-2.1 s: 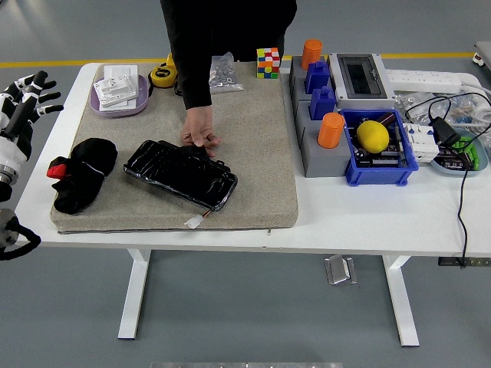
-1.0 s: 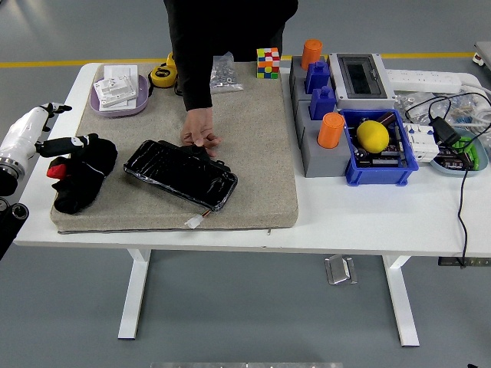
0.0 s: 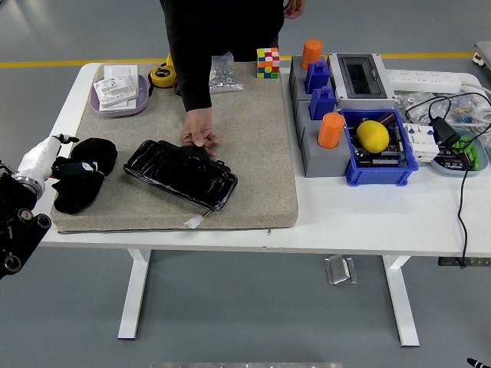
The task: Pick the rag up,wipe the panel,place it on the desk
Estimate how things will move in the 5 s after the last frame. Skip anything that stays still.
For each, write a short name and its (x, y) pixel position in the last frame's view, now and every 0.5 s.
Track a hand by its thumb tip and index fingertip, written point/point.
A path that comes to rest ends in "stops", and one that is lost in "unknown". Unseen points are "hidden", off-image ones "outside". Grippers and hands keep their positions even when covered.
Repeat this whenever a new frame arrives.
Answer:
black rag: (83, 175) (83, 175) (83, 176) (82, 174) (81, 171) (93, 155) (113, 156) (133, 159) (155, 164) (179, 172) (196, 182)
left robot hand: (100, 166)/(78, 140) (103, 171)/(80, 143) (101, 172)/(79, 145) (100, 168)/(79, 142) (98, 163)/(79, 138) (109, 149)/(89, 122) (129, 150)/(112, 122) (150, 154)/(134, 125) (173, 160)/(160, 129) (196, 169)/(189, 136) (214, 181)/(209, 146)

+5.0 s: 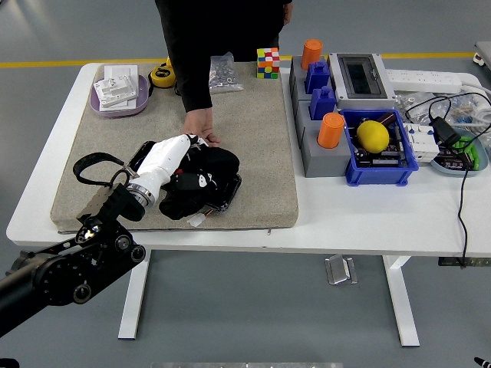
black rag: (196, 182) (207, 187) (194, 182) (178, 176) (148, 165) (128, 158) (132, 160) (153, 166) (182, 179) (197, 187) (194, 187)
left robot hand: (214, 181)/(209, 146) (225, 186)/(220, 151) (211, 181)/(204, 146) (195, 175)/(185, 141) (165, 162)/(151, 130) (145, 154)/(130, 124) (149, 156)/(135, 125) (171, 163)/(160, 132) (200, 177)/(194, 143) (214, 187)/(210, 152) (211, 187)/(206, 152)

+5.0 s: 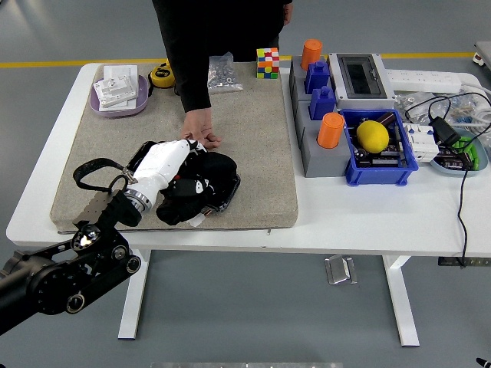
black rag: (194, 187) (173, 179) (152, 171) (133, 167) (123, 165) (140, 170) (170, 179) (185, 185) (197, 192) (195, 191) (180, 183)
left robot hand: (211, 187)/(206, 152) (190, 177)/(181, 143) (168, 169)/(155, 136) (151, 165)/(136, 133) (141, 163)/(126, 131) (158, 168)/(144, 134) (188, 177)/(179, 142) (203, 186)/(197, 150) (215, 194)/(211, 157) (212, 192)/(208, 155) (198, 182)/(190, 147)

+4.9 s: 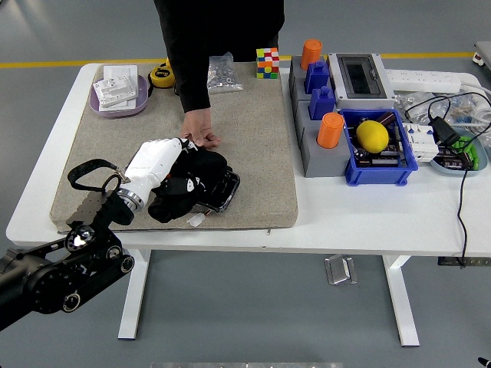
black rag: (185, 185) (156, 176) (131, 170) (106, 166) (86, 167) (77, 176) (74, 180) (78, 180) stops
left robot hand: (202, 184)/(195, 149) (174, 174)/(162, 140) (149, 167)/(134, 134) (125, 162)/(109, 131) (104, 163)/(87, 133) (94, 171)/(76, 142) (92, 175)/(74, 147) (97, 169)/(80, 145) (99, 153)/(78, 132) (101, 125)/(77, 110) (62, 84)/(53, 81)

